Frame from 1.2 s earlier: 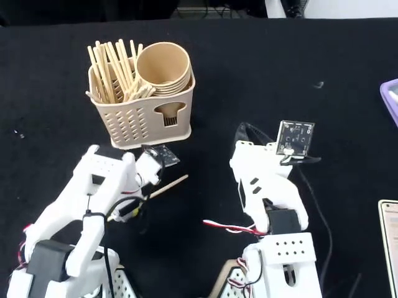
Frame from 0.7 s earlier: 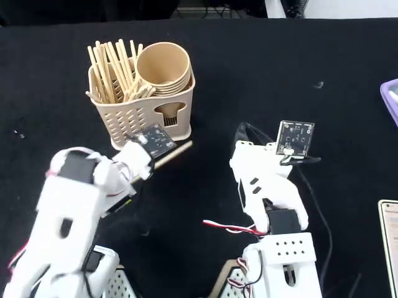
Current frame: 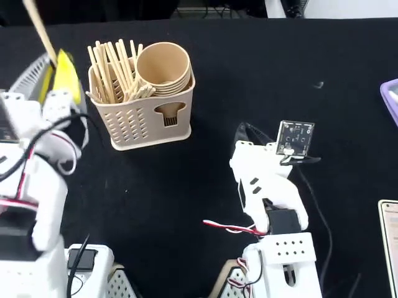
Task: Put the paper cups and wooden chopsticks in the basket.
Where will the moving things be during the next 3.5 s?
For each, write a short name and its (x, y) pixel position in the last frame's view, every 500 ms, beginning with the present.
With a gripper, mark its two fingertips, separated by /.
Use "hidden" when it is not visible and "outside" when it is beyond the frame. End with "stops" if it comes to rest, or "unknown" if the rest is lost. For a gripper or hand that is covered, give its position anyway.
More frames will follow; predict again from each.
wooden chopstick: (47, 43) (73, 30) (101, 74) (107, 85) stops
left gripper: (49, 53)/(62, 50) (70, 30)/(80, 25) (85, 42)/(100, 38) (39, 108)/(53, 111) (29, 159)/(40, 163) (53, 190)/(62, 191) (67, 209)/(75, 208) (67, 210)/(75, 209)
right gripper: (241, 125)/(245, 123) (241, 125)/(245, 123) (241, 123)/(245, 120) (239, 123)/(244, 121) (235, 128)/(239, 126) (227, 136)/(232, 134) (230, 156)/(235, 154) (246, 195)/(252, 193)

